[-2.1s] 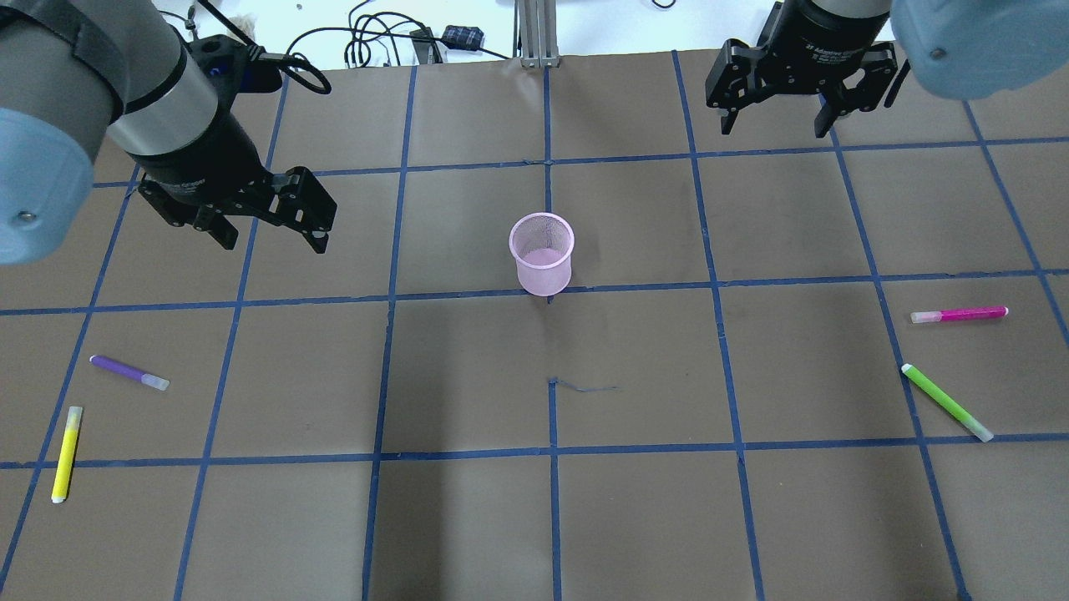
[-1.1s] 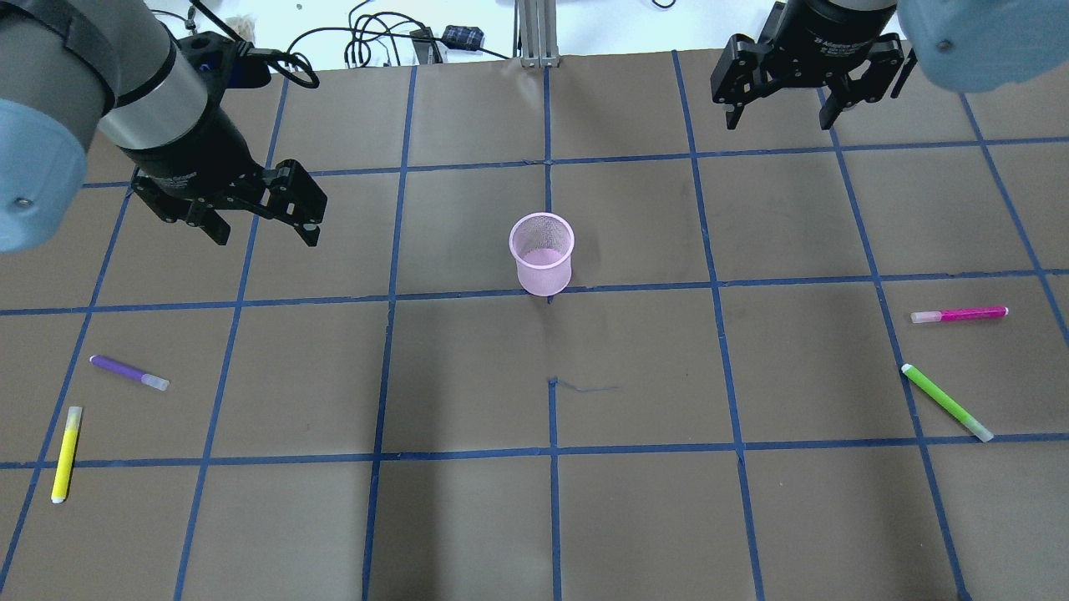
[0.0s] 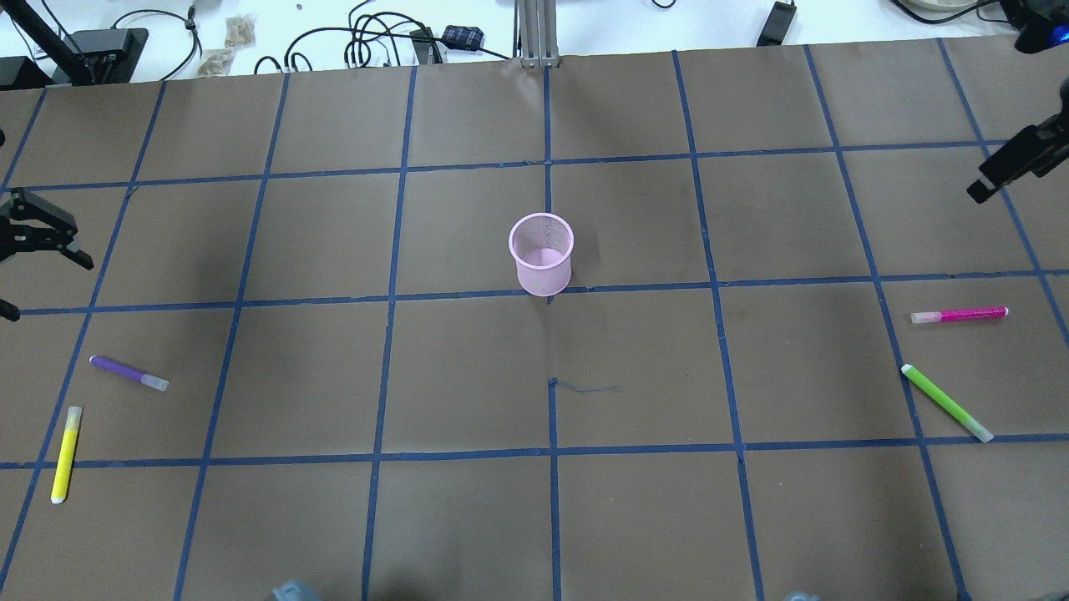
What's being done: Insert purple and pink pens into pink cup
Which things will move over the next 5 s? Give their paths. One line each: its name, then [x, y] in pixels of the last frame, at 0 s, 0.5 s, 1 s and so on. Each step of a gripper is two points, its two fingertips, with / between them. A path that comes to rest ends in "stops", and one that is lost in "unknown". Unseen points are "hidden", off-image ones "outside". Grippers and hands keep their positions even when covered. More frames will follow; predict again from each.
purple pen: [129, 372] [129, 372] [129, 372] [129, 372] [129, 372] [129, 372] [129, 372] [130, 368] [140, 340] [158, 295] [205, 251]
pink pen: [959, 314] [959, 314] [959, 314] [959, 314] [959, 314] [959, 314] [959, 313] [958, 308] [955, 289] [950, 259] [881, 211]
robot's left gripper: [24, 311]/[92, 265] [14, 372]/[69, 321] [40, 383]/[89, 336] [56, 380]/[101, 333] [80, 380]/[119, 331] [86, 382]/[125, 333] [99, 380]/[127, 344] [112, 369]/[121, 357] [125, 337]/[133, 328] [139, 282]/[150, 273] [176, 222]/[189, 215]
robot's right gripper: [971, 193]/[1028, 171] [1037, 240]/[1058, 200] [1026, 279]/[1025, 231] [996, 297]/[979, 243] [986, 325]/[958, 270] [980, 335]/[954, 288] [981, 327]/[963, 293] [980, 314]/[971, 295] [982, 308]/[977, 297] [996, 273]/[991, 262] [924, 213]/[921, 201]

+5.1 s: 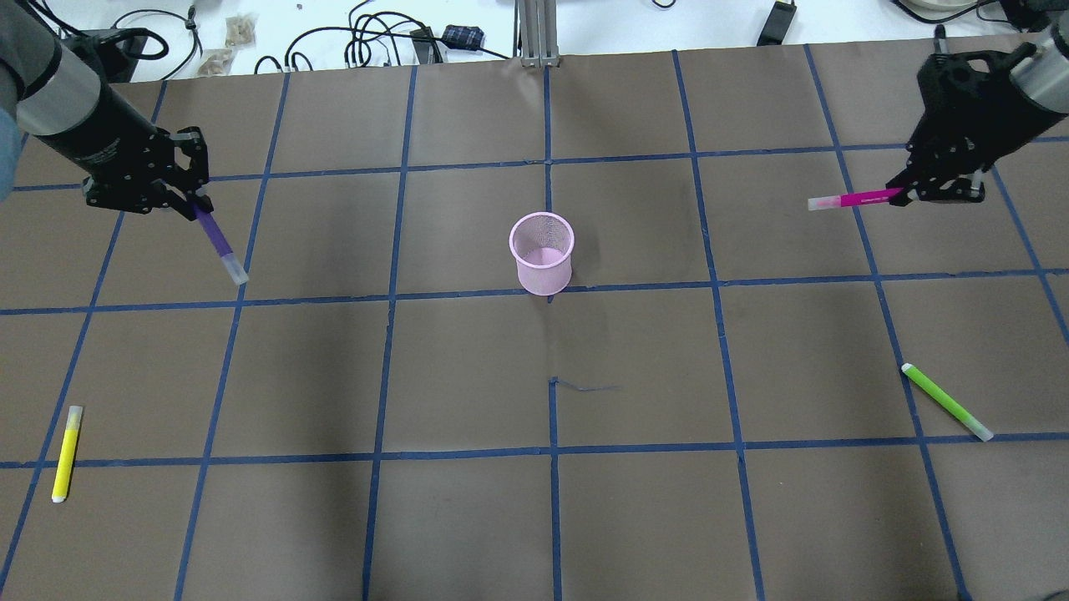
purple pen: [219, 242] [272, 214] [302, 203] [315, 197] [318, 197] [319, 196] [323, 193] [351, 190] [412, 190] [462, 191] [497, 194]
pink pen: [859, 199] [732, 193] [637, 201] [572, 218] hidden hidden [550, 250] stops
robot's left gripper: [194, 215]/[207, 208] [247, 183]/[260, 176] [278, 176]/[292, 169] [292, 173]/[305, 166] [295, 172]/[308, 165] [296, 172]/[309, 165] [296, 170]/[309, 163] [324, 174]/[336, 165] [384, 166]/[395, 157] [446, 184]/[456, 174] [474, 181]/[483, 172]
robot's right gripper: [898, 204]/[895, 192] [760, 196]/[761, 184] [657, 211]/[661, 199] [608, 224]/[612, 212] [585, 230]/[587, 218] [573, 244]/[575, 232] [567, 228]/[576, 183] [627, 171]/[651, 111] [699, 166]/[748, 116] [700, 155]/[784, 137] [702, 166]/[790, 162]

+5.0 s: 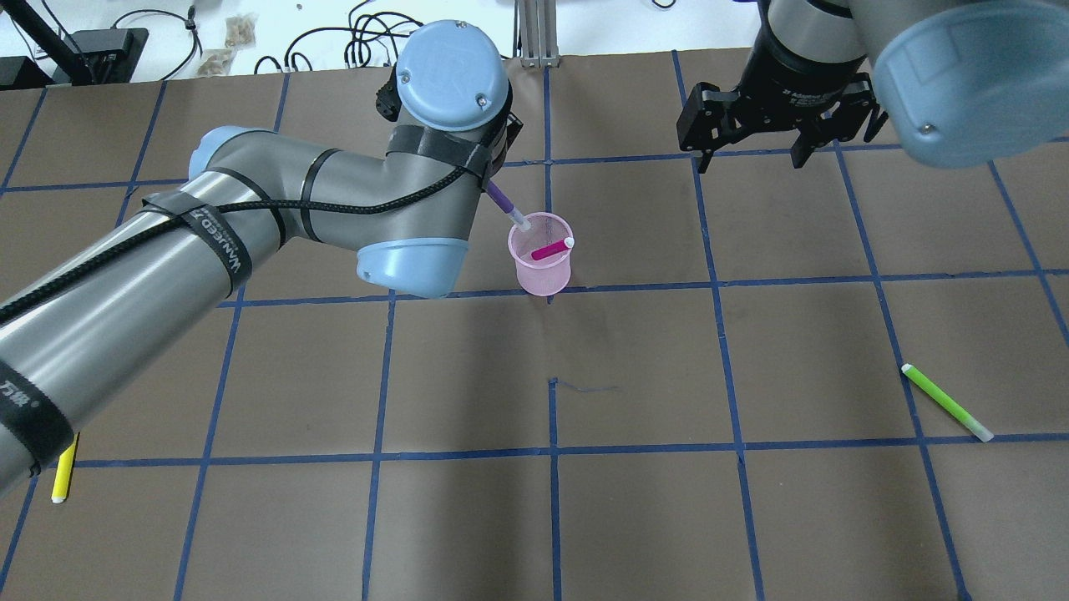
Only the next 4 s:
purple pen: [496, 194] [514, 205] [526, 216] hidden hidden hidden [538, 237] stops
robot's left gripper: [473, 181]/[483, 172] [488, 189]/[497, 180] [500, 199]/[509, 191] [500, 209]/[509, 201] [502, 217]/[512, 208] [494, 223]/[533, 189] [484, 208]/[540, 171] [404, 202]/[467, 178] [286, 222]/[359, 222]

